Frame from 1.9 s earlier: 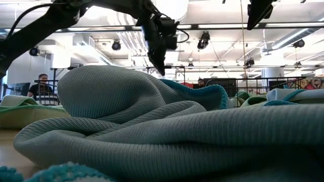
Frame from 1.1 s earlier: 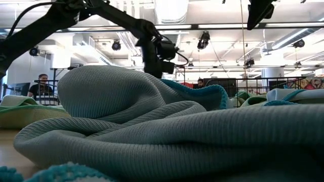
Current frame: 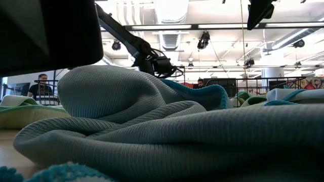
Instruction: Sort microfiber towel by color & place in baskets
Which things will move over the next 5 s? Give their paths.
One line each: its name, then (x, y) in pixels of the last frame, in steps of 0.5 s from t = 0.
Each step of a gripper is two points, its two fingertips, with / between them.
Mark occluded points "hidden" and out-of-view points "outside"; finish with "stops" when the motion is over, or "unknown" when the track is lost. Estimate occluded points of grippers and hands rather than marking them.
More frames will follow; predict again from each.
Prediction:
light blue towel: hidden hidden (165, 82) (129, 70) (92, 59) (74, 83) (71, 104) stops
robot's left gripper: (159, 117)/(160, 117) (158, 114)/(158, 114) (156, 64)/(156, 64) (116, 46)/(116, 46) (89, 33)/(89, 33) (78, 43)/(78, 43) (81, 58)/(84, 59) (116, 30)/(118, 27) (89, 44)/(90, 40) (52, 82)/(52, 79) (34, 114)/(34, 112)
robot's right gripper: (250, 25)/(250, 28) (249, 25)/(249, 28) (247, 24)/(247, 27) (247, 24)/(247, 27) (247, 24)/(247, 27) (247, 24)/(247, 27) (247, 24)/(247, 27) (240, 21)/(240, 24) stops

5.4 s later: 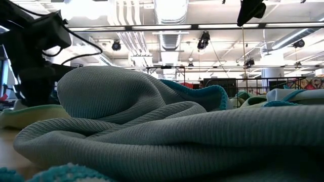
light green towel: (34, 116) (52, 115) (89, 100) (148, 76) (201, 52) (217, 41) (224, 40) (237, 69) (243, 83) stops
robot's left gripper: (42, 127)/(43, 127) (55, 125)/(56, 125) (106, 77)/(106, 77) (159, 40)/(159, 40) (194, 30)/(194, 30) (209, 29)/(209, 29) (213, 13)/(213, 13) (221, 27)/(224, 25) (195, 48)/(196, 46) (171, 32)/(171, 29) (134, 20)/(134, 16)

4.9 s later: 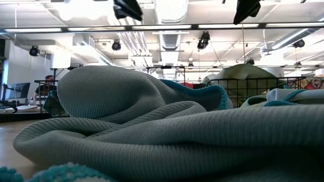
robot's left gripper: (141, 21)/(141, 17) (111, 23)/(111, 19) (94, 50)/(94, 46) (64, 54)/(61, 46) outside outside outside outside outside (0, 37)/outside outside
robot's right gripper: (237, 20)/(236, 22) (236, 19)/(236, 22) (235, 19)/(235, 22) (235, 19)/(235, 22) (235, 19)/(235, 22) (235, 20)/(236, 23) (244, 24)/(245, 27) (248, 25)/(248, 28) stops

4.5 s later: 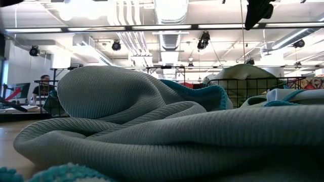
light green towel: hidden hidden hidden hidden hidden (128, 53) (167, 43) (199, 45) (219, 51) (229, 35) (232, 47)
ribbed blue towel with teal trim: (167, 129) (167, 129) (167, 129) (167, 129) (170, 129) (184, 132) (186, 132) stops
robot's left gripper: (0, 37)/outside outside outside outside outside (113, 31)/(113, 31) (167, 17)/(167, 17) (192, 13)/(192, 13) (215, 28)/(215, 28) (225, 0)/(225, 0) (222, 20)/(222, 20)
robot's right gripper: (248, 25)/(248, 28) (248, 25)/(248, 28) (251, 32)/(251, 34) (267, 55)/(267, 56) (271, 64)/(270, 65) (235, 37)/(235, 39) (223, 13)/(223, 16) outside/(216, 1) outside outside outside

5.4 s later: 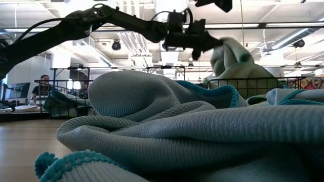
light green towel: (234, 62) (237, 65) (240, 72) (242, 79) (243, 82) stops
robot's left gripper: (224, 42)/(224, 42) (224, 47)/(225, 43) (222, 49)/(223, 42) (203, 52)/(201, 44) (161, 8)/outside outside (118, 21)/(111, 4) (101, 4)/outside (101, 31)/(101, 21) (94, 37)/(96, 32) (90, 39)/(92, 33)
robot's right gripper: outside/(198, 3) (192, 10)/(194, 14) (191, 5)/(192, 10) (192, 2)/(193, 7) (201, 4)/(201, 9) (213, 3)/(213, 8) outside outside outside outside (278, 30)/(276, 35)

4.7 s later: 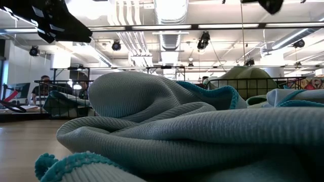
light blue towel: (300, 101) (300, 101) (300, 101) (300, 101) (301, 101) (302, 101) (301, 102) (280, 94) (237, 85) (179, 76) (142, 65)
robot's left gripper: (91, 39)/(93, 34) (92, 36)/(94, 30) (94, 33)/(96, 27) (94, 41)/(95, 37) (94, 45)/(95, 41) (93, 46)/(94, 42) (93, 46)/(94, 42) (93, 46)/(94, 42) (93, 44)/(94, 40) (92, 41)/(93, 37) (92, 41)/(93, 38)
robot's right gripper: outside/(245, 2) (301, 42)/(298, 46) (313, 63)/(310, 65) outside outside outside outside (290, 85)/(290, 85) (211, 43)/(211, 43) (173, 15)/(173, 15) (141, 8)/(141, 8)

